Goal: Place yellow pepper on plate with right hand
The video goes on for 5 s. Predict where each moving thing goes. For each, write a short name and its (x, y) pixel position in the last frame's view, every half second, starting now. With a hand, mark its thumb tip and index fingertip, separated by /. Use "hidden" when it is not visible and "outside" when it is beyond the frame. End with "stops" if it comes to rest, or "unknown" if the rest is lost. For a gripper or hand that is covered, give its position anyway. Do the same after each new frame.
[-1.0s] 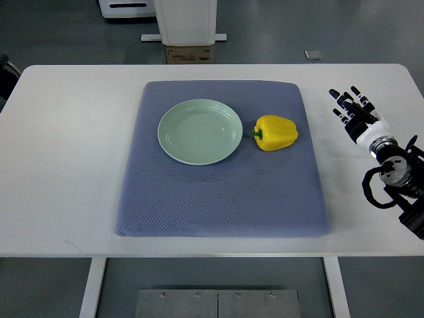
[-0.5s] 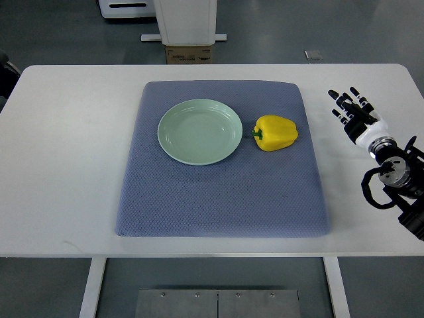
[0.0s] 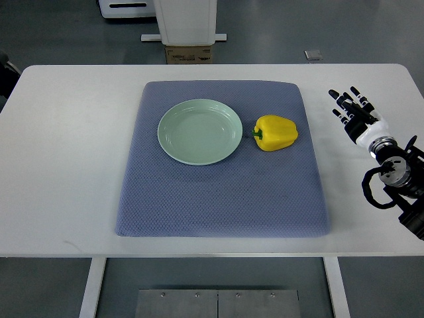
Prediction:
black and white robot hand: (330, 91)/(352, 87) (328, 90)/(350, 86) (333, 86)/(355, 82) (340, 82)/(363, 79) (346, 78)/(371, 75) (332, 89)/(353, 72) (313, 105)/(328, 69) (294, 121)/(304, 67) (289, 135)/(284, 80) (282, 149)/(267, 93) (276, 155)/(257, 107)

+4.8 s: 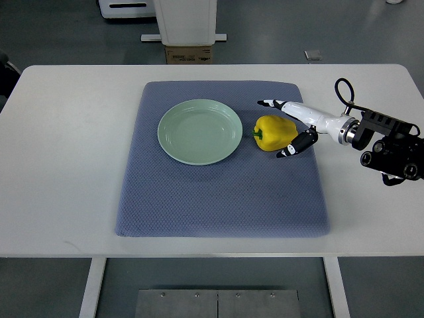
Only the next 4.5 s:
yellow bell pepper: (275, 133) (275, 132) (276, 126) (256, 105) (212, 114) (218, 110) (220, 115) (217, 125) stops
black and white robot hand: (277, 156)/(258, 102) (274, 154)/(254, 115) (272, 145)/(256, 110) (252, 123)/(235, 89) (210, 132)/(191, 97) (218, 128)/(198, 94) (224, 123)/(204, 79) (241, 106)/(239, 49) (280, 84)/(304, 44) (313, 79)/(343, 66)

